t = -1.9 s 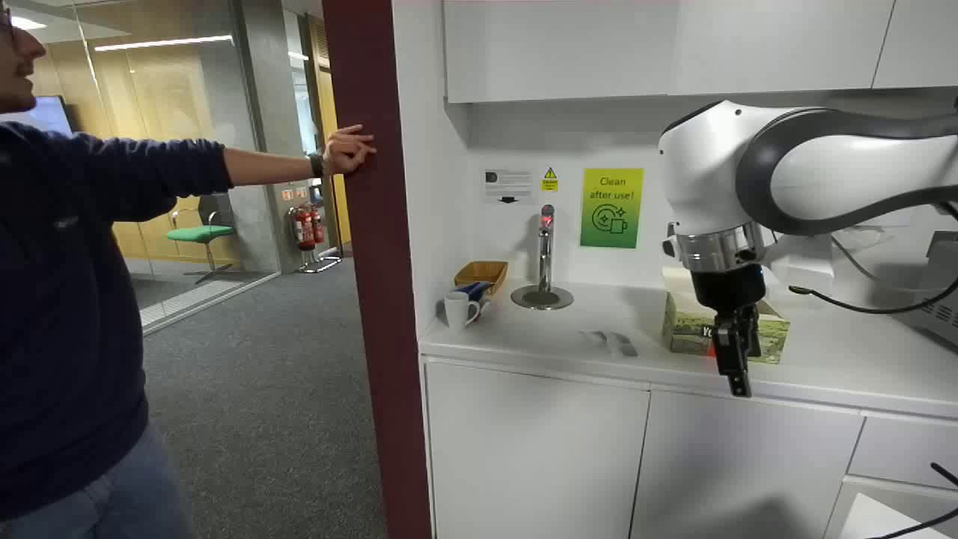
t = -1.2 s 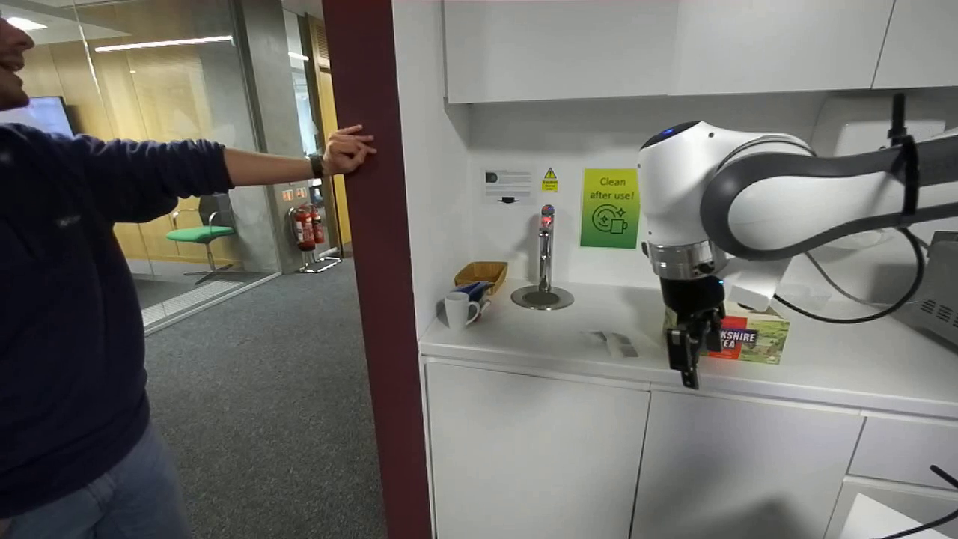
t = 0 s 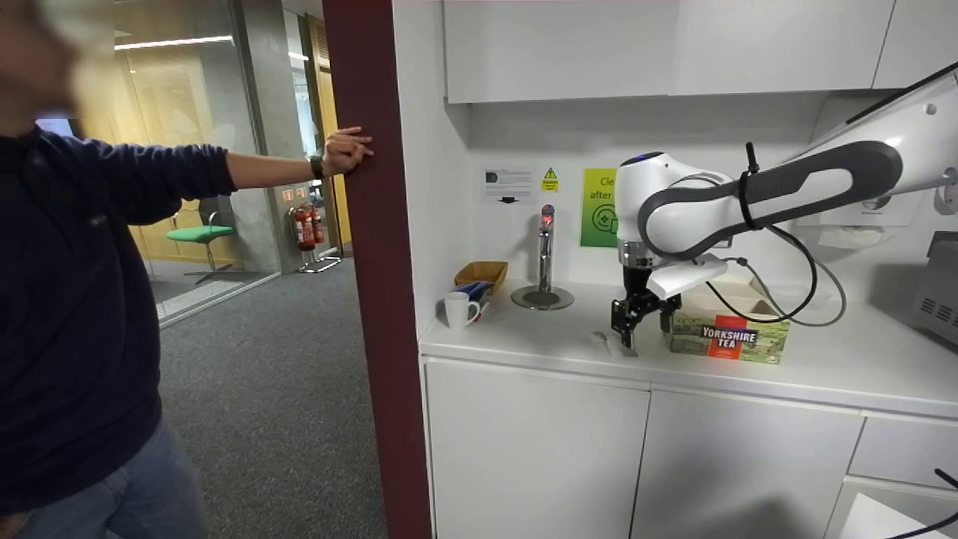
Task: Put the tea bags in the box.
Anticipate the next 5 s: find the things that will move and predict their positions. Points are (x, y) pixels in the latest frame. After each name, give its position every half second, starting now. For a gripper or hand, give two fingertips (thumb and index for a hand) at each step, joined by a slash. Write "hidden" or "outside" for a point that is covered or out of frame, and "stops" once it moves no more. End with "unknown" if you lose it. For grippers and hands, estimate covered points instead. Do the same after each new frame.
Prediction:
hand (person in navy sweater) on the right: (362, 129)/(373, 139) (315, 224)/(325, 234) (157, 365)/(163, 383) (69, 364)/(75, 377) outside outside outside outside outside outside outside
hand (person in green sweater) on the right: outside outside outside outside outside outside outside (339, 273)/(343, 278) (296, 293)/(300, 300) (201, 353)/(207, 356) (112, 408)/(119, 409)
hand (person in green sweater) on the left: outside outside outside outside outside outside outside (257, 281)/(254, 287) (150, 329)/(144, 336) outside outside
gripper: (664, 331)/(630, 348) (664, 331)/(630, 348) (664, 331)/(630, 348) (664, 331)/(630, 348) (664, 332)/(630, 348) (663, 334)/(629, 350) (654, 319)/(621, 333) (636, 317)/(603, 326) stops

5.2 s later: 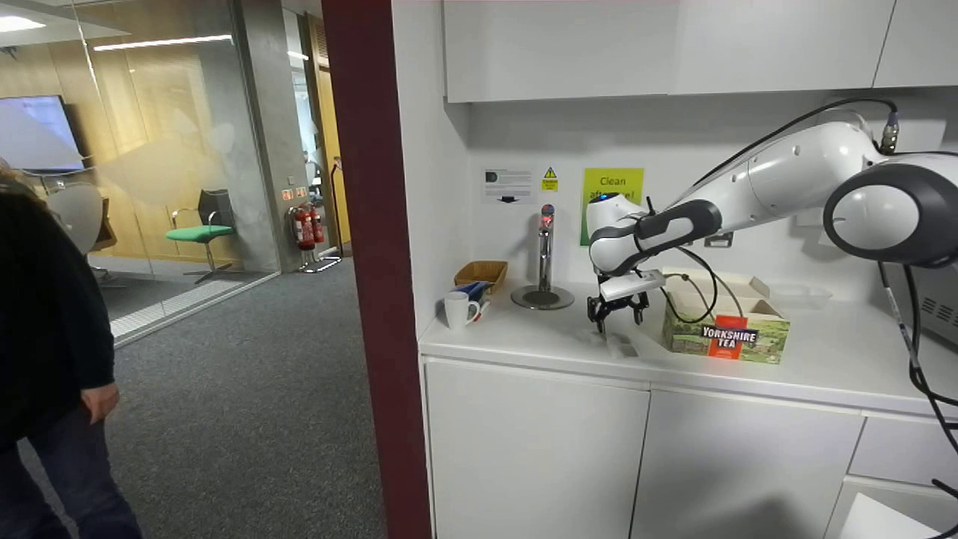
joined pair of tea bags: (620, 344) (620, 344) (620, 344) (620, 344) (620, 344) (620, 344) (620, 344) (621, 344) (621, 342) (616, 336) (609, 328)
hand (person in green sweater) on the right: (90, 419)/(97, 421) (143, 390)/(148, 401) (176, 372)/(186, 380) (152, 384)/(163, 391) (109, 407)/(118, 414) (127, 418)/(132, 426) (198, 403)/(204, 412) (162, 242)/(155, 235) (69, 95)/(50, 72) (110, 183)/(116, 168) (206, 390)/(216, 399)
gripper: (637, 324)/(604, 333) (637, 324)/(604, 333) (637, 330)/(605, 339) (635, 336)/(603, 346) (630, 338)/(599, 348) (631, 340)/(600, 350) (627, 340)/(604, 348) (619, 345)/(614, 346) (616, 345)/(616, 345) (611, 330)/(611, 330) (610, 307)/(610, 307)

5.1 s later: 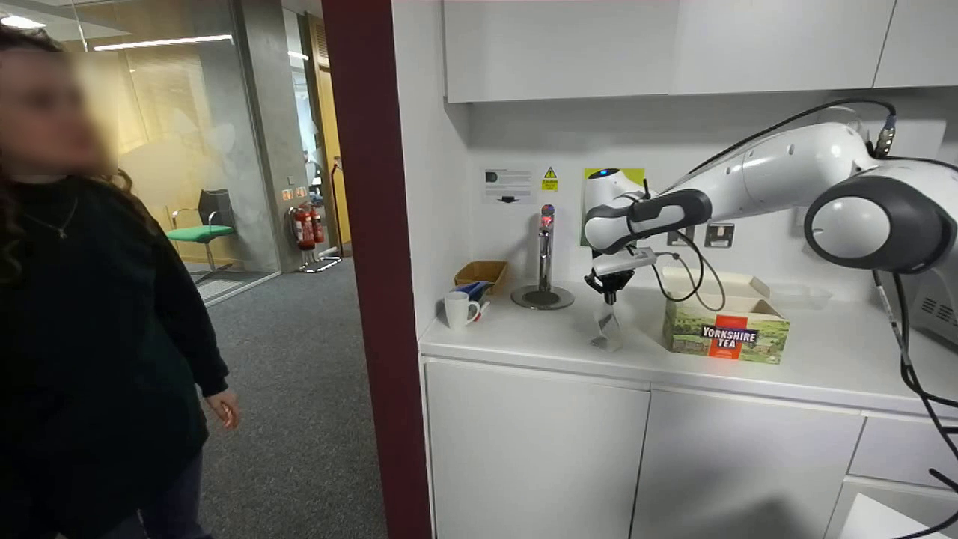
joined pair of tea bags: (608, 326) (629, 310) (651, 293) (671, 278) (683, 287) (694, 294) stops
hand (person in green sweater) on the right: (219, 418)/(229, 430) (215, 422)/(225, 434) (211, 427)/(221, 439) (207, 431)/(216, 443) (186, 437)/(195, 441) (132, 454)/(159, 454) (168, 449)/(184, 453) (203, 439)/(215, 450) (196, 436)/(208, 448) stops
hand (person in green sweater) on the left: outside outside outside outside outside (81, 504)/(62, 536) (84, 529)/(64, 537) outside outside outside outside
gripper: (611, 304)/(610, 304) (623, 283)/(623, 283) (652, 266)/(652, 266) (683, 265)/(683, 264) (699, 277)/(698, 277) (710, 288)/(709, 288) (719, 290)/(719, 290) (726, 293)/(714, 291) (721, 290)/(690, 285) (689, 275)/(653, 270) (665, 281)/(631, 277)

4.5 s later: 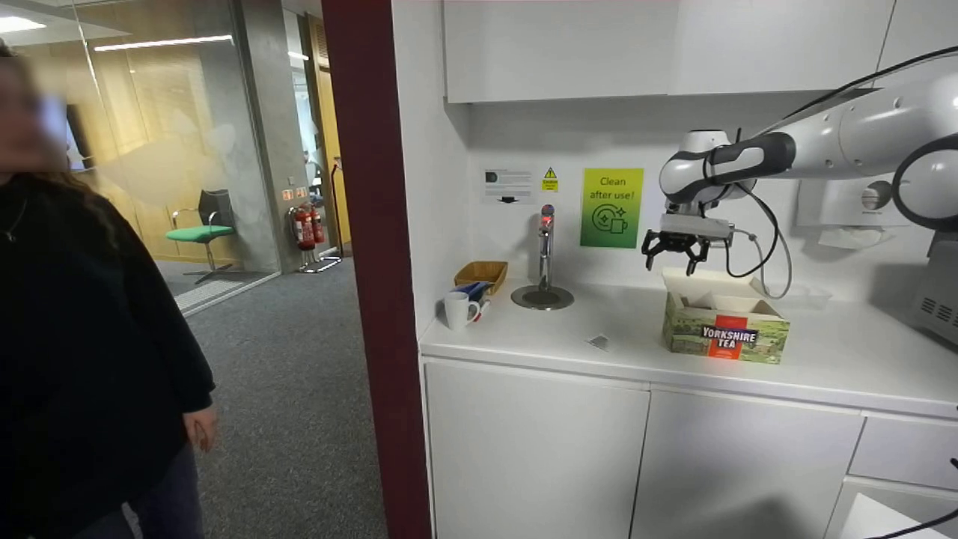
white mug: (460, 310) (460, 310) (460, 310) (460, 310) (460, 310) (460, 310) (460, 310) (462, 310) (472, 309) (483, 308) (502, 304)
hand (person in green sweater) on the right: (190, 440)/(202, 452) (195, 438)/(204, 450) (208, 435)/(215, 447) (266, 432)/(273, 443) (281, 433)/(287, 442) (279, 426)/(285, 438) (270, 433)/(275, 445) (267, 433)/(273, 443) (339, 425)/(342, 435) (407, 418)/(408, 428) (426, 421)/(427, 431)
hand (person in green sweater) on the left: outside outside outside (126, 531)/(112, 537) (141, 530)/(128, 537) (158, 530)/(148, 537) (143, 533)/(131, 537) (184, 510)/(174, 517) (336, 405)/(334, 414) (478, 306)/(484, 317) (491, 296)/(498, 309)
gripper: (687, 274)/(651, 270) (663, 282)/(629, 279) (634, 301)/(602, 301) (623, 306)/(592, 307) (624, 315)/(593, 317) (622, 324)/(592, 326) (620, 327)/(590, 330) (618, 333)/(588, 336) (615, 335)/(586, 338) (618, 339)/(588, 342) (613, 342)/(593, 344)

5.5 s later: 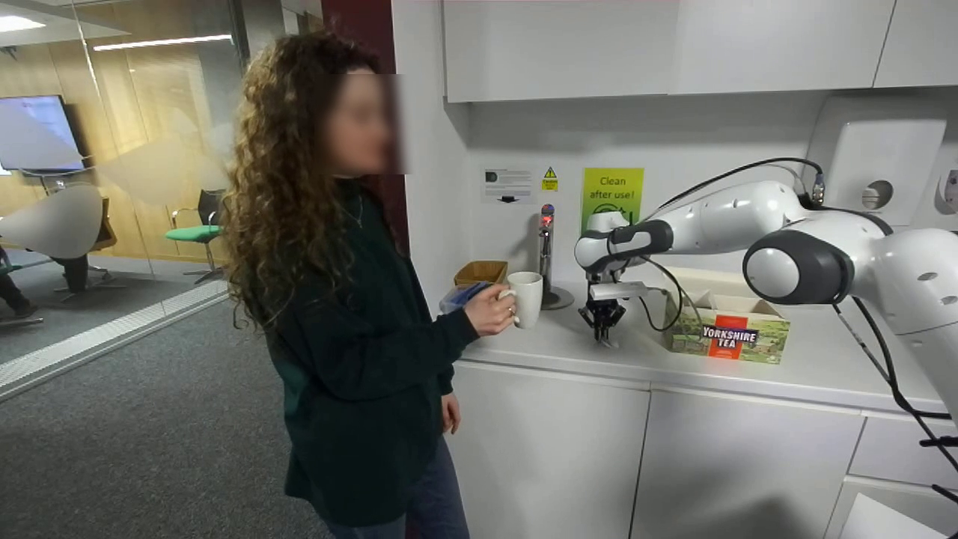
single tea bag: (605, 341) (608, 325) (632, 290) (679, 292) (698, 297) stops
white mug: (522, 299) (496, 290) (497, 289) (500, 292) (501, 290) (468, 289) (432, 296) (405, 309) (378, 321) (421, 324) (463, 320)
hand (person in green sweater) on the right: (446, 424)/(448, 434) (445, 421)/(446, 431) (445, 421)/(446, 431) (445, 421)/(446, 431) (441, 421)/(443, 431) (414, 426)/(418, 439) (385, 427)/(390, 440) (361, 421)/(365, 435) (337, 415)/(341, 429) (334, 406)/(336, 419) (342, 398)/(344, 409)
hand (person in green sweater) on the left: (504, 286)/(513, 301) (498, 278)/(501, 292) (498, 277)/(501, 290) (504, 281)/(506, 295) (504, 281)/(505, 294) (463, 279)/(463, 292) (421, 283)/(421, 296) (391, 294)/(392, 307) (361, 305)/(362, 318) (406, 310)/(408, 320) (450, 311)/(454, 319)
gripper: (604, 341)/(600, 342) (605, 325)/(602, 325) (627, 291)/(624, 291) (675, 287)/(671, 287) (714, 291)/(699, 290) (724, 289)/(689, 286) (716, 291)/(679, 288) (717, 297)/(680, 293) (712, 301)/(676, 297) (709, 306)/(673, 301) (707, 298)/(671, 293)

